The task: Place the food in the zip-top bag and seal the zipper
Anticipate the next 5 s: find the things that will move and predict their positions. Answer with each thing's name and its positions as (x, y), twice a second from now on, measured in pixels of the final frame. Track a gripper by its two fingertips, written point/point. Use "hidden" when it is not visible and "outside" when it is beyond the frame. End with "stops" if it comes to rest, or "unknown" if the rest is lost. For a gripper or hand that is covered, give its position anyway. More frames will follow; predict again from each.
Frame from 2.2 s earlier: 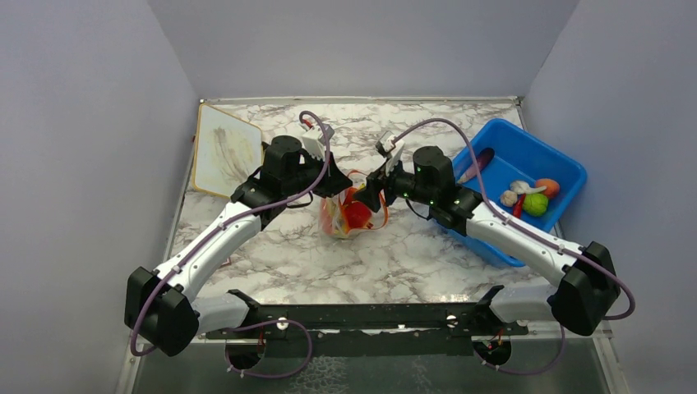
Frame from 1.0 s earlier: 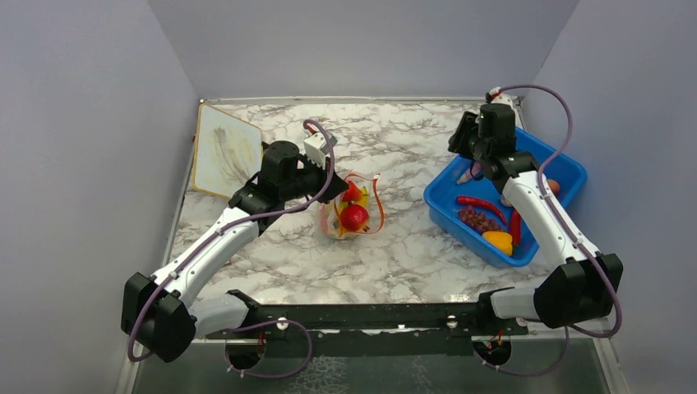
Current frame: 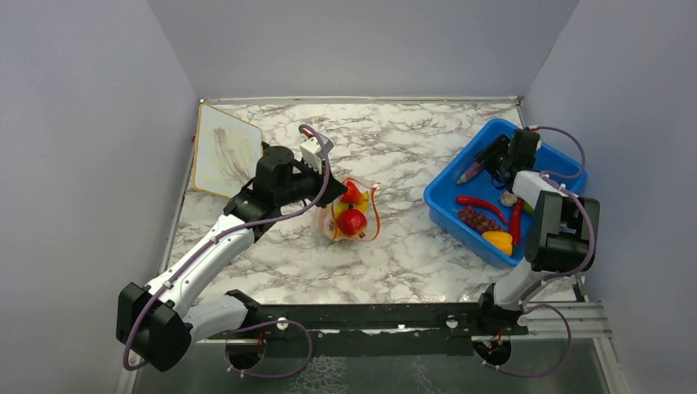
purple eggplant: (477, 164) (478, 165) (479, 166) (480, 169) (491, 155) (495, 151) (498, 137) (472, 132) (431, 136) (409, 157) (375, 202)
small orange-red fruit: (352, 194) (352, 193) (352, 193) (352, 193) (352, 193) (353, 191) (355, 185) (357, 182) (358, 181) (357, 182) (363, 187)
robot's left gripper: (347, 187)/(347, 187) (347, 187)/(347, 187) (347, 187)/(347, 187) (346, 187)/(346, 187) (346, 187)/(346, 187) (346, 187)/(346, 187) (346, 177)/(346, 177) (347, 171)/(347, 171) (351, 169)/(351, 170) (351, 171)/(351, 171) (357, 178)/(357, 178)
robot's right gripper: (477, 157)/(488, 168) (474, 162)/(484, 174) (473, 167)/(480, 175) (474, 170)/(480, 177) (485, 159)/(492, 165) (493, 157)/(502, 162) (493, 147)/(503, 151) (467, 141)/(476, 142) (431, 146)/(439, 142) (410, 173)/(415, 163) (382, 212)/(382, 198)

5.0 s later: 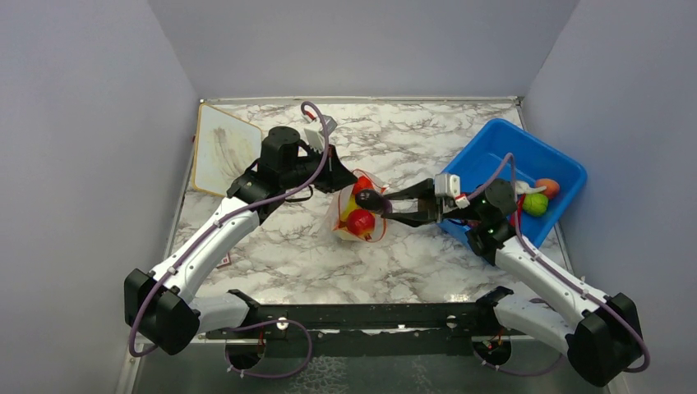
clear zip-top bag with orange zipper: (359, 207) (357, 219) (360, 221) (363, 223) (363, 225) (366, 224) (369, 223) (361, 221) (352, 221) stops
purple eggplant: (375, 202) (357, 223) (358, 221) (359, 219) (364, 218) (369, 220) (369, 224) (359, 222) (350, 221) (350, 225) (347, 218)
round red fruit: (360, 222) (358, 234) (362, 235) (366, 237) (367, 235) (370, 232) (374, 232) (364, 231) (351, 231) (351, 235) (347, 229)
yellow banana: (352, 216) (357, 225) (359, 230) (362, 235) (363, 237) (367, 235) (371, 233) (362, 229) (354, 228) (362, 236) (364, 235)
small orange-red fruit: (363, 187) (365, 198) (367, 202) (369, 205) (369, 207) (371, 207) (370, 206) (368, 203) (370, 204) (373, 211) (373, 208)
robot's left gripper: (357, 178)/(357, 178) (360, 189)/(360, 189) (362, 200)/(362, 200) (365, 201)/(365, 201) (364, 203)/(364, 203) (365, 205)/(365, 205) (365, 204)/(365, 204) (361, 194)/(361, 194) stops
robot's right gripper: (382, 213)/(382, 199) (362, 226)/(359, 212) (365, 227)/(362, 214) (366, 222)/(363, 209) (375, 219)/(372, 206) (383, 216)/(380, 203) (379, 215)/(378, 195) (381, 199)/(389, 182) (395, 221)/(400, 201) (385, 235)/(387, 218) (379, 228)/(381, 214)

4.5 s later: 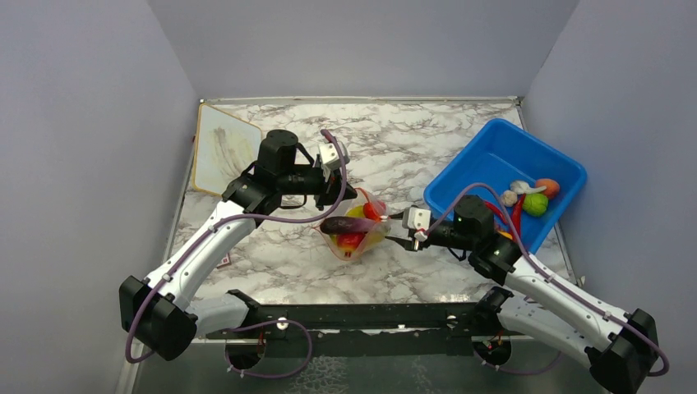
clear zip-top bag with orange zipper: (355, 224) (355, 221) (354, 218) (357, 220) (363, 227) (369, 235) (372, 242) (369, 243) stops
purple eggplant: (350, 225) (347, 218) (345, 210) (343, 211) (342, 217) (345, 223) (352, 226) (340, 228) stops
round red fruit: (351, 235) (347, 229) (343, 222) (345, 223) (349, 229) (353, 236) (352, 239) (347, 244) stops
yellow banana: (362, 236) (364, 235) (366, 234) (370, 237) (374, 243) (377, 251) (373, 260) (377, 258) (375, 257) (372, 261) (370, 261)
small orange-red fruit: (374, 211) (373, 208) (373, 206) (377, 210) (385, 218) (392, 231) (392, 245) stops
yellow-green starfruit: (357, 216) (357, 216) (357, 216) (361, 218) (367, 223) (373, 232) (373, 239) stops
robot's left gripper: (358, 193)/(358, 193) (358, 193)/(358, 194) (355, 190)/(358, 198) (341, 177)/(348, 193) (360, 191)/(360, 217) (376, 194)/(373, 225) (378, 194)/(375, 225) (378, 205)/(375, 227) (374, 218)/(374, 219) (372, 223)/(372, 223) (375, 211)/(372, 229)
robot's right gripper: (385, 236)/(388, 218) (380, 228)/(381, 214) (379, 218)/(380, 215) (381, 204)/(382, 201) (375, 202)/(375, 199) (372, 206)/(373, 204) (372, 213)/(372, 211) (376, 221)/(376, 218) (383, 233)/(386, 208) (381, 225)/(383, 211) (378, 218)/(379, 216)

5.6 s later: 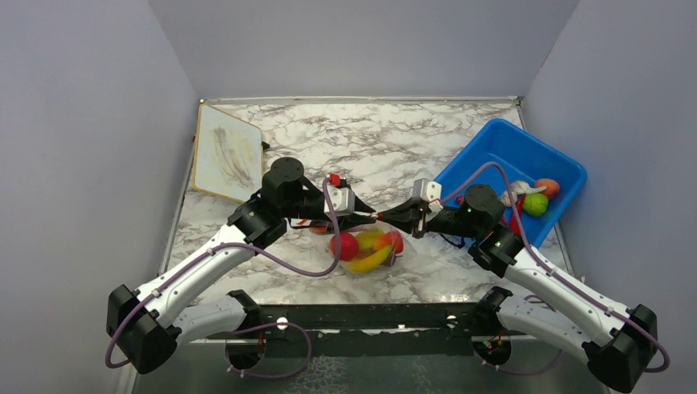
clear zip-top bag with orange zipper: (367, 245) (369, 246) (372, 247) (372, 248) (372, 249) (372, 247) (372, 248) (377, 241) (382, 242) (379, 246) (373, 247)
purple eggplant: (340, 225) (344, 226) (348, 227) (348, 227) (348, 227) (349, 225) (349, 226) (352, 225) (357, 225) (355, 227) (349, 229)
round red fruit: (344, 246) (345, 244) (346, 243) (346, 244) (346, 245) (346, 243) (347, 245) (355, 239) (362, 241) (357, 247) (347, 247)
yellow banana: (369, 261) (368, 262) (367, 262) (368, 262) (369, 262) (368, 261) (369, 262) (379, 253) (386, 255) (382, 261) (375, 260)
small orange-red fruit: (391, 243) (392, 246) (393, 248) (394, 247) (394, 247) (393, 245) (394, 248) (404, 240) (412, 242) (408, 247) (401, 248)
yellow-green starfruit: (369, 239) (371, 240) (372, 241) (371, 241) (371, 241) (371, 238) (371, 239) (379, 233) (387, 233) (383, 240) (374, 242)
dark brown round fruit: (384, 257) (384, 261) (385, 266) (386, 267) (386, 267) (386, 266) (386, 267) (396, 257) (404, 258) (399, 263) (389, 262)
robot's left gripper: (377, 213)/(377, 219) (375, 212)/(375, 215) (372, 215)/(372, 218) (372, 216)/(372, 219) (372, 217)/(372, 219) (367, 219)/(367, 221) (367, 220)/(367, 222) (369, 213)/(369, 216) (366, 212)/(366, 215) (361, 215)/(361, 218) (359, 219)/(359, 222)
robot's right gripper: (376, 217)/(377, 215) (380, 216)/(380, 214) (380, 220)/(381, 212) (374, 223)/(375, 214) (374, 219)/(375, 217) (386, 210)/(386, 208) (371, 231)/(372, 206) (368, 213)/(368, 211) (374, 216)/(374, 214) (378, 219)/(378, 218) (379, 222)/(381, 207)

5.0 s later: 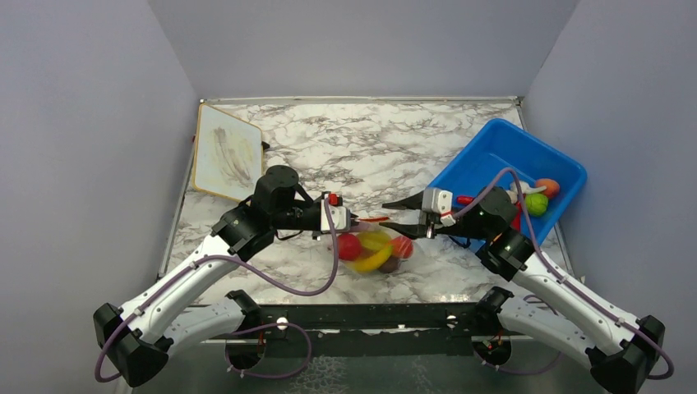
clear zip-top bag with orange zipper: (372, 247) (369, 248) (369, 244) (367, 234) (370, 223) (376, 216) (373, 223) (363, 256) (359, 256) (357, 247) (355, 236)
purple eggplant: (348, 229) (343, 231) (343, 227) (336, 224) (339, 219) (348, 213) (345, 218) (339, 245) (336, 242) (334, 236) (332, 230)
round red fruit: (347, 247) (343, 247) (344, 244) (341, 239) (347, 233) (360, 228) (356, 234) (341, 263) (347, 262) (344, 253) (338, 242)
yellow banana: (375, 260) (368, 263) (370, 258) (368, 250) (375, 238) (387, 232) (383, 240) (367, 277) (362, 276) (357, 266) (353, 254)
small orange-red fruit: (401, 248) (400, 256) (401, 248) (396, 235) (396, 221) (406, 214) (402, 224) (393, 262) (387, 261) (384, 257) (382, 252)
yellow-green starfruit: (374, 242) (371, 246) (371, 239) (366, 231) (367, 221) (377, 216) (374, 223) (365, 254) (363, 250) (361, 245) (358, 240)
dark brown round fruit: (389, 262) (382, 268) (384, 261) (381, 250) (380, 238) hidden hidden hidden (374, 278) (371, 271) (368, 263)
robot's left gripper: (359, 219)/(359, 222) (359, 219)/(359, 221) (360, 216)/(360, 218) (350, 212)/(350, 214) (337, 210)/(338, 213) (323, 217)/(324, 219) (315, 216)/(315, 219) (307, 236)/(308, 239) (309, 234)/(310, 236) (305, 196)/(309, 203) (294, 167)/(320, 189)
robot's right gripper: (379, 222)/(381, 206) (371, 222)/(371, 218) (374, 214)/(374, 212) (380, 201)/(380, 199) (395, 183)/(396, 181) (412, 171)/(414, 170) (409, 185)/(410, 184) (398, 233)/(398, 231) (382, 223)/(383, 222) (375, 185)/(377, 182) (368, 178)/(390, 158)

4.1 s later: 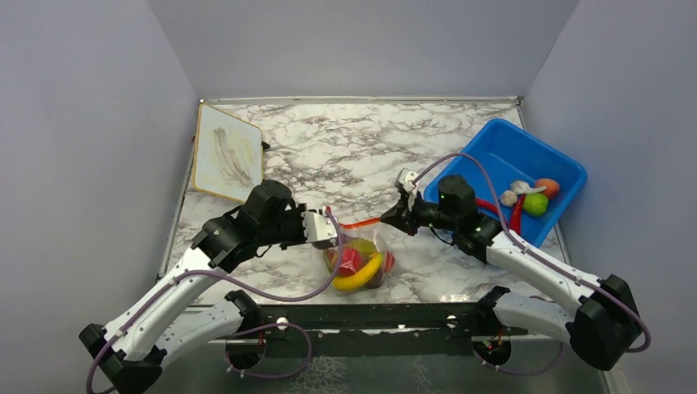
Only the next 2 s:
clear zip-top bag with orange zipper: (358, 256) (356, 244) (354, 233) (353, 226) (353, 226)
purple eggplant: (335, 242) (333, 235) (331, 228) stops
round red fruit: (348, 261) (343, 251) (337, 240) (333, 234) (333, 234)
yellow banana: (360, 275) (356, 264) (352, 252) (350, 245) (350, 245)
small orange-red fruit: (386, 261) (383, 256) (381, 251) stops
yellow-green starfruit: (363, 249) (360, 244) (358, 238) stops
dark brown round fruit: (374, 278) (371, 269) (368, 261) stops
robot's left gripper: (311, 225)/(312, 227) (301, 187)/(310, 201) (294, 165)/(323, 186) (285, 159)/(320, 170) (278, 166)/(313, 176)
robot's right gripper: (380, 218)/(380, 217) (374, 183)/(380, 176) (372, 176)/(394, 157) (399, 176)/(427, 167) (418, 178)/(448, 174)

